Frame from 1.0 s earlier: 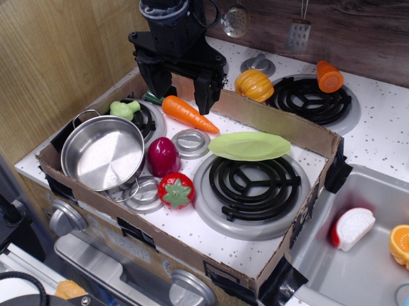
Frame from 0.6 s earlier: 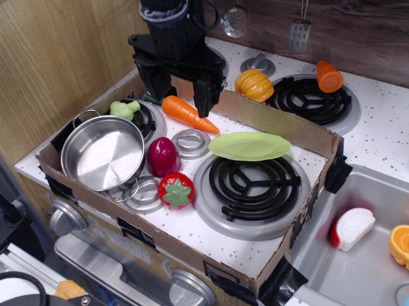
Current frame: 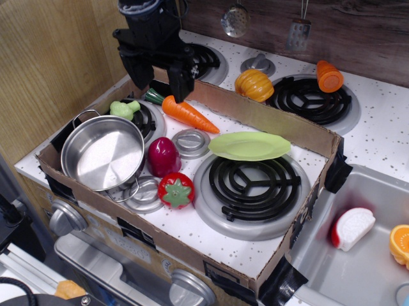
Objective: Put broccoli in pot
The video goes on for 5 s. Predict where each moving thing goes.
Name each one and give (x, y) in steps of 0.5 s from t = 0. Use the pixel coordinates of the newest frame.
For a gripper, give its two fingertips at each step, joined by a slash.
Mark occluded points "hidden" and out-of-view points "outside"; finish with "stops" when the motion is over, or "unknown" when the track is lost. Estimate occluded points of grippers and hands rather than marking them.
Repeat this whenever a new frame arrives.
green toy broccoli: (124, 110) (124, 110) (124, 110) (124, 110) (125, 109) (126, 111) (124, 109) (112, 90) (96, 66) (93, 109) (101, 146)
black robot gripper: (141, 89)/(180, 103) (130, 83)/(164, 96) (111, 90)/(144, 101) (113, 101)/(144, 112) (114, 105)/(142, 115) (115, 112)/(142, 123) (114, 114)/(139, 125) (102, 96)/(129, 106) (84, 73)/(115, 83) (76, 104)/(109, 110) (74, 119)/(111, 121)

